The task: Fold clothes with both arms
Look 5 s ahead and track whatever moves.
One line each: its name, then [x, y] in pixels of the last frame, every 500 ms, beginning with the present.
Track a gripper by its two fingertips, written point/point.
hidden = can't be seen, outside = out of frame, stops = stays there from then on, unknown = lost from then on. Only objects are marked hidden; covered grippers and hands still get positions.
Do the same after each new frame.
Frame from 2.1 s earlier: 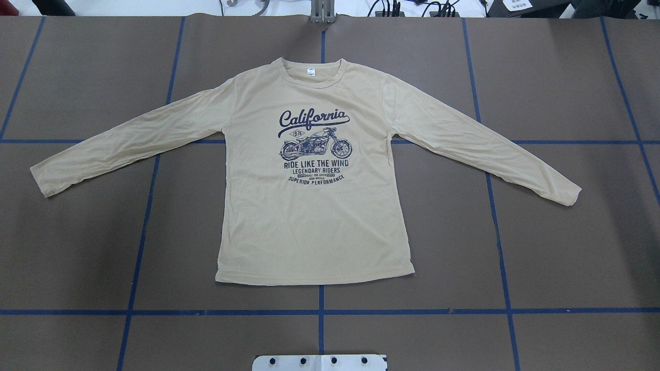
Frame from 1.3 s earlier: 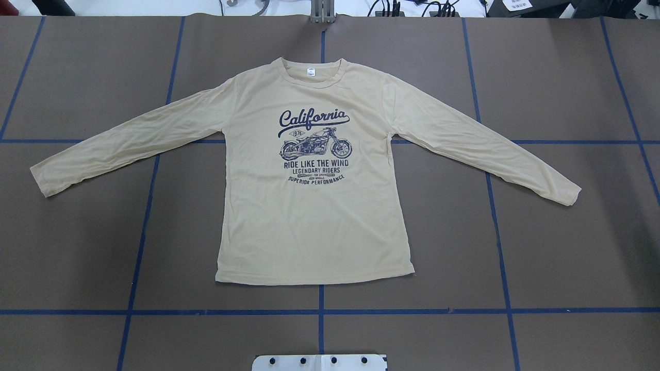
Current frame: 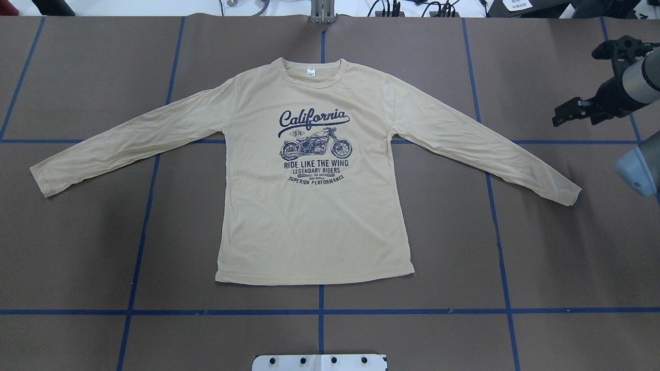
cream long-sleeve shirt: [311, 168] [311, 168] [311, 168] [311, 168] [311, 168] [311, 168] [311, 168] [311, 168] [309, 167] [305, 167] [297, 166]
robot's right gripper: [555, 123]/[590, 121] [565, 169]/[597, 169] [561, 184]/[594, 181] [557, 192]/[590, 189] [558, 194]/[590, 191] [558, 196]/[587, 193] [560, 196]/[575, 195] [561, 192]/[563, 191] [530, 167]/[532, 167] [463, 116]/[464, 116] [389, 68]/[391, 68]

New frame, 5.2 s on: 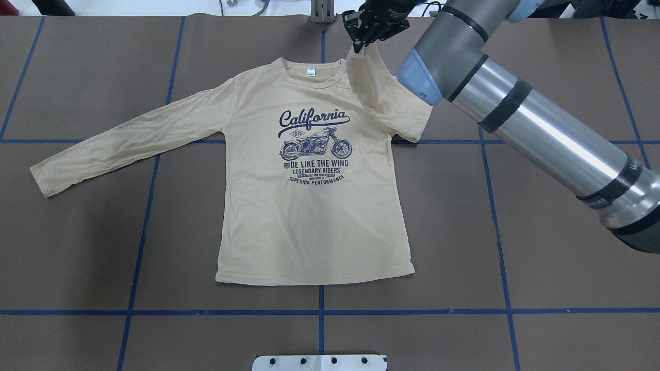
robot's left gripper: outside outside outside outside outside outside outside outside outside/[2, 91] [5, 126]/[40, 127] [24, 161]/[60, 159]
robot's right gripper: [351, 47]/[353, 47] [288, 30]/[290, 30] [264, 48]/[266, 48] [264, 81]/[266, 81] [260, 97]/[262, 97] [246, 94]/[248, 94] [212, 84]/[238, 81] [201, 77]/[243, 75] [248, 73]/[291, 75] [330, 84]/[372, 86] [422, 96]/[466, 92]

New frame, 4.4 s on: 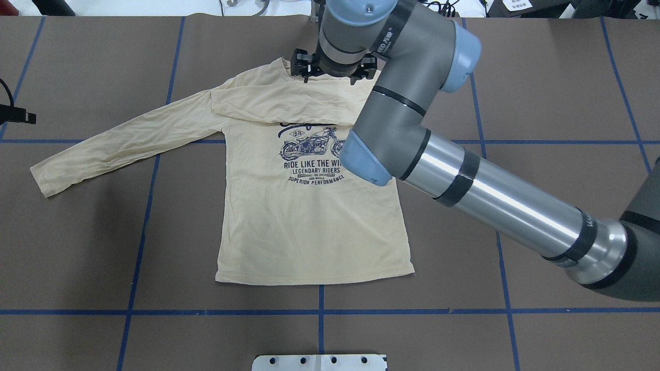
robot's left gripper: outside/[33, 119] [25, 156]/[61, 154] [17, 171]/[54, 169] [19, 176]/[53, 175] [22, 177]/[53, 175] [26, 178]/[54, 176] [31, 178]/[53, 177] [32, 178]/[51, 177] [44, 177]/[45, 177] [58, 175]/[58, 175] [92, 146]/[92, 146]
robot's right gripper: [308, 79]/[351, 81] [406, 95]/[450, 92] [450, 97]/[494, 91] [454, 96]/[497, 90] [455, 95]/[498, 89] [455, 95]/[499, 89] [455, 94]/[499, 88] [458, 93]/[502, 88] [461, 89]/[505, 85] [467, 87]/[512, 84] [479, 88]/[523, 86]

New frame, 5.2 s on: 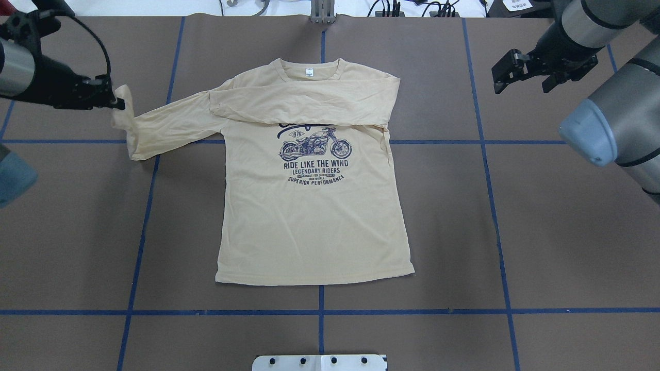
cream long-sleeve shirt: [296, 168] [302, 168] [308, 170] stops
robot's left gripper: [119, 111]/[120, 110] [176, 42]/[177, 42] [273, 13]/[274, 12] [321, 37]/[322, 36] [336, 63]/[337, 63] [348, 82]/[349, 82] [350, 88]/[351, 87] [345, 93]/[373, 80] [327, 96]/[359, 81] [291, 119]/[323, 104] [230, 133]/[266, 124]
robot's right gripper: [496, 90]/[541, 89] [543, 103]/[588, 100] [555, 104]/[600, 100] [556, 103]/[602, 100] [555, 103]/[600, 100] [555, 103]/[600, 100] [552, 102]/[597, 99] [550, 102]/[595, 99] [538, 102]/[581, 102] [502, 113]/[545, 118] [447, 154]/[486, 163]

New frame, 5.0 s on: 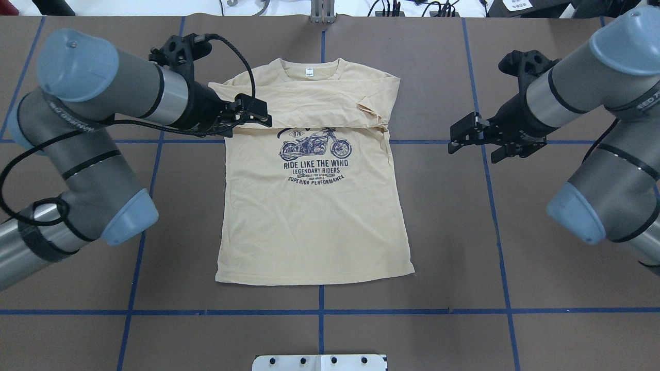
robot's left gripper: [236, 131]/[272, 122] [198, 144]/[235, 138] [198, 145]/[236, 139] [200, 144]/[236, 138] stops
robot's right gripper: [451, 150]/[491, 158] [411, 203]/[449, 209] [397, 242]/[435, 244] [389, 258]/[426, 258] [387, 265]/[422, 265] [388, 268]/[419, 268] [389, 271]/[419, 271] [391, 272]/[418, 272] [394, 272]/[418, 272] [396, 272]/[417, 272] [405, 272]/[406, 272]

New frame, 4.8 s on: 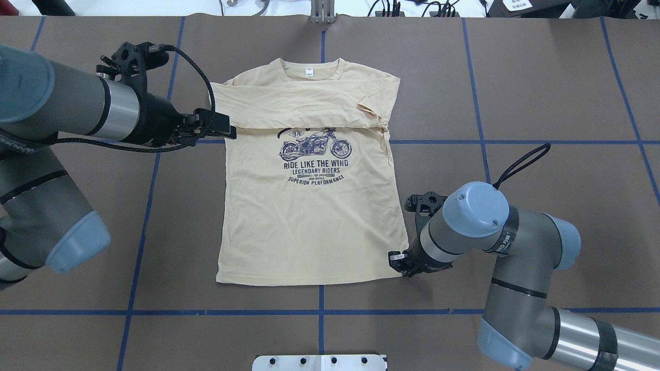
robot's left gripper: [197, 140]/[234, 134] [195, 139]/[232, 133] [186, 163]/[223, 156] [211, 225]/[250, 218] [211, 250]/[250, 245] [210, 256]/[244, 252] [211, 265]/[243, 262] [212, 273]/[242, 270] [213, 275]/[241, 272] [214, 274]/[238, 272] [224, 273]/[231, 273]
robot's right gripper: [402, 272]/[410, 272] [402, 271]/[403, 271] [398, 268]/[399, 268] [397, 262]/[398, 262] [396, 255]/[396, 255] [392, 254]/[393, 254] [392, 250]/[393, 250] [393, 248]/[394, 248] stops

